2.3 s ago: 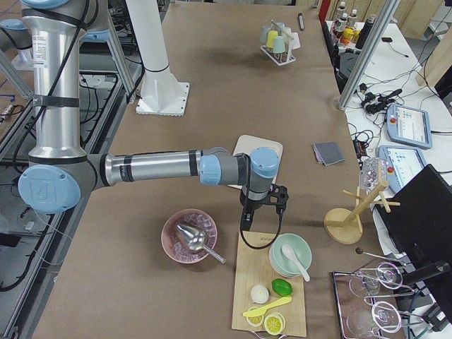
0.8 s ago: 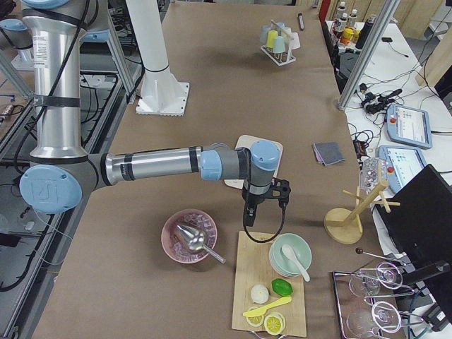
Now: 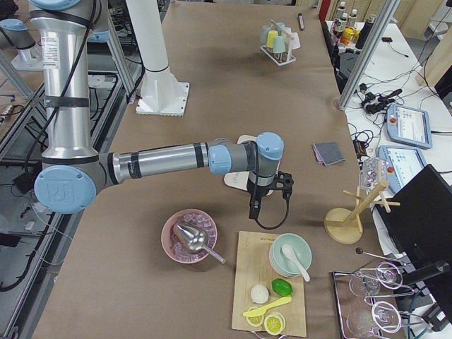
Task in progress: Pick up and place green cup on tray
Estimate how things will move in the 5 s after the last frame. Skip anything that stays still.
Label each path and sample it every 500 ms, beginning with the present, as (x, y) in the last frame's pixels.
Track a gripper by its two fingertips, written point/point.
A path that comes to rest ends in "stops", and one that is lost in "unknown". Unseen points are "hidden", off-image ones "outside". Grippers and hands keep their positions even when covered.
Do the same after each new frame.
cream rectangular tray: (254, 164) (254, 164) (254, 164) (254, 163) (253, 162) (252, 160) (248, 143) (243, 124) (238, 105) stops
robot's left gripper: outside/(268, 3) outside/(271, 8) (289, 5)/(276, 16) (292, 11)/(280, 17) (287, 23)/(278, 25) (282, 34)/(274, 33) (281, 42)/(274, 40) (281, 44)/(274, 42) (282, 48)/(275, 45) stops
robot's right gripper: (254, 197)/(252, 218) (260, 180)/(257, 198) (261, 177)/(257, 194) (258, 186)/(254, 202) (255, 188)/(253, 196) (252, 188)/(252, 189) (252, 175)/(252, 176) (253, 145)/(253, 146) (245, 126)/(245, 126) (245, 121)/(245, 122) (245, 121)/(245, 122)

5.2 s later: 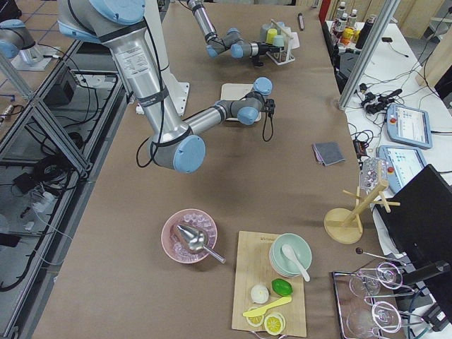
green cup: (278, 43) (279, 42) (279, 42) (280, 41) (280, 37) (280, 32) (279, 26) (278, 19) (277, 21) (271, 31) (264, 42)
robot's left gripper: (283, 50)/(275, 47) (283, 51)/(276, 48) (283, 50)/(277, 48) (284, 49)/(278, 46) (284, 45)/(279, 42) (283, 41)/(279, 37) (283, 37)/(278, 32) (282, 29)/(278, 26) (280, 30)/(277, 29) (274, 39)/(272, 42) (267, 45)/(264, 52)
robot's right gripper: (245, 121)/(245, 122) (244, 119)/(244, 119) (243, 118)/(243, 118) (250, 117)/(249, 127) (262, 138)/(262, 152) (260, 182)/(261, 199) (238, 205)/(239, 229) (236, 209)/(238, 233) (236, 205)/(239, 229) stops

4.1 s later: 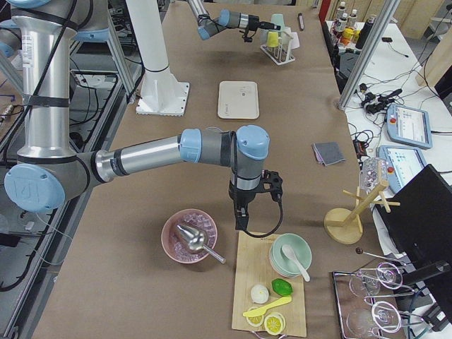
green cup: (277, 22) (270, 33) (263, 44) (256, 53) (249, 65) (244, 74) (243, 81) (241, 83) (238, 86) stops
robot's left gripper: (279, 31)/(277, 32) (273, 40)/(271, 44) (266, 47)/(262, 54) (259, 54)/(251, 62) (251, 67)/(240, 72) (251, 82)/(240, 85) (248, 87)/(237, 89) (243, 90)/(233, 91) (243, 92)/(232, 92) (243, 93)/(233, 94) (244, 95)/(234, 96)
robot's right gripper: (236, 204)/(239, 228) (236, 202)/(238, 226) (235, 202)/(238, 226) (234, 207)/(236, 231) (235, 217)/(236, 242) stops

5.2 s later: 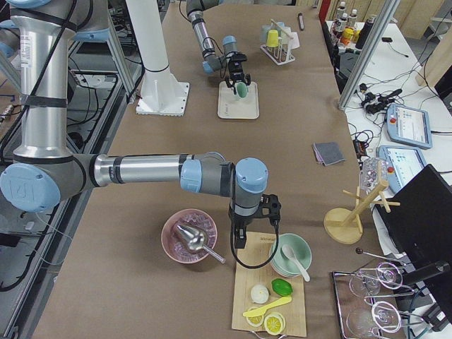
robot's left gripper: (246, 95)/(235, 97) (251, 92)/(240, 94) (253, 84)/(239, 88) (252, 80)/(237, 84) (259, 75)/(244, 81) (278, 61)/(265, 70) (287, 35)/(277, 47) (292, 12)/(285, 23) outside/(282, 5) outside/(267, 3) outside/(250, 1)

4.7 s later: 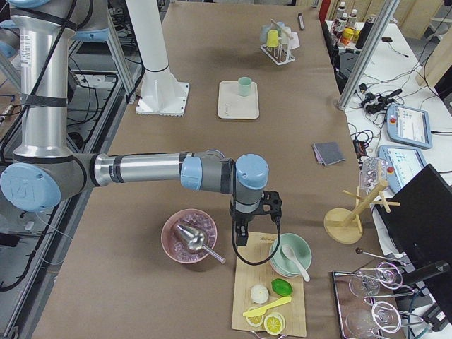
robot's left gripper: outside/(261, 2) outside/(248, 0) outside outside stops

